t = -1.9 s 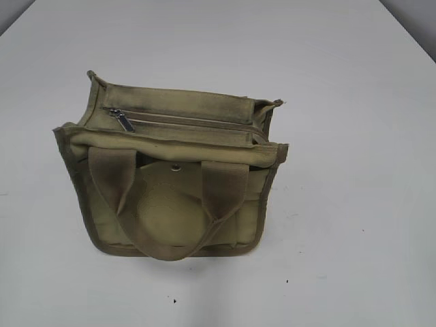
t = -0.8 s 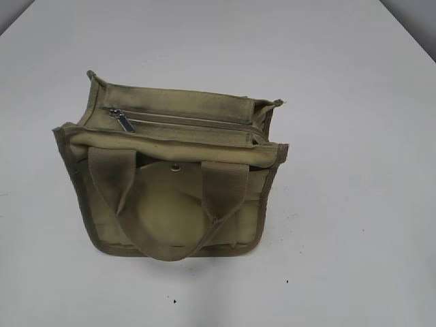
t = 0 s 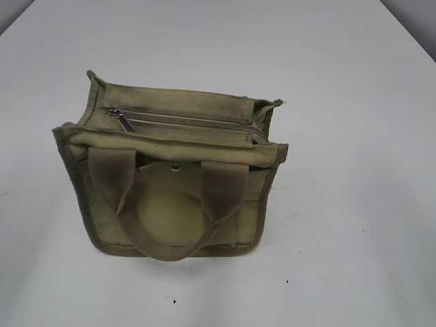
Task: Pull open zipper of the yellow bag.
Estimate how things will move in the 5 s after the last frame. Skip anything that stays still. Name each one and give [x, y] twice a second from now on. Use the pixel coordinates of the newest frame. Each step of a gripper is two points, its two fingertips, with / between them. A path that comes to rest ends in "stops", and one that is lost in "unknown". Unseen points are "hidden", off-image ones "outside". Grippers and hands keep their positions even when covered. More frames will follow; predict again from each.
yellow canvas bag: [170, 169] [170, 169] [170, 169] [171, 169] [171, 170] [175, 171] [173, 173] [171, 174] [167, 174] [167, 177] [170, 175]
robot's left gripper: outside [30, 106]/[46, 91] [104, 99]/[120, 86] [113, 95]/[130, 85] [109, 107]/[127, 99] [142, 108]/[147, 106] [138, 93]/[138, 93] [138, 94]/[139, 93] [137, 93]/[137, 93] [138, 97]/[138, 97] [135, 94]/[135, 93]
robot's right gripper: outside [341, 129]/[365, 106] [214, 91]/[233, 69] [196, 88]/[215, 67] [197, 89]/[216, 67] [176, 72]/[196, 50] [136, 113]/[154, 88] [116, 122]/[136, 98] [122, 124]/[136, 109] [132, 131]/[137, 125] [177, 141]/[177, 141]

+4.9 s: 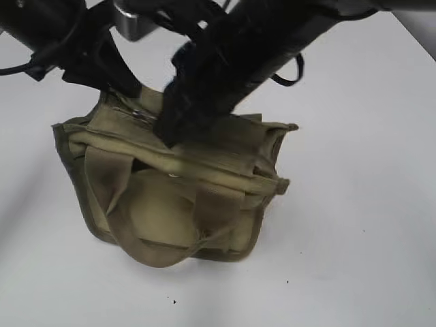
yellow canvas bag: [170, 176] [168, 173] [166, 170] [168, 167] stops
robot's left gripper: [139, 98]/[139, 98] [131, 91]/[131, 91] [126, 91]/[128, 90] [47, 57]/[77, 54] outside outside stops
robot's right gripper: [159, 130]/[160, 129] [250, 150]/[250, 150] [291, 150]/[294, 147] [321, 143]/[359, 122] outside outside stops

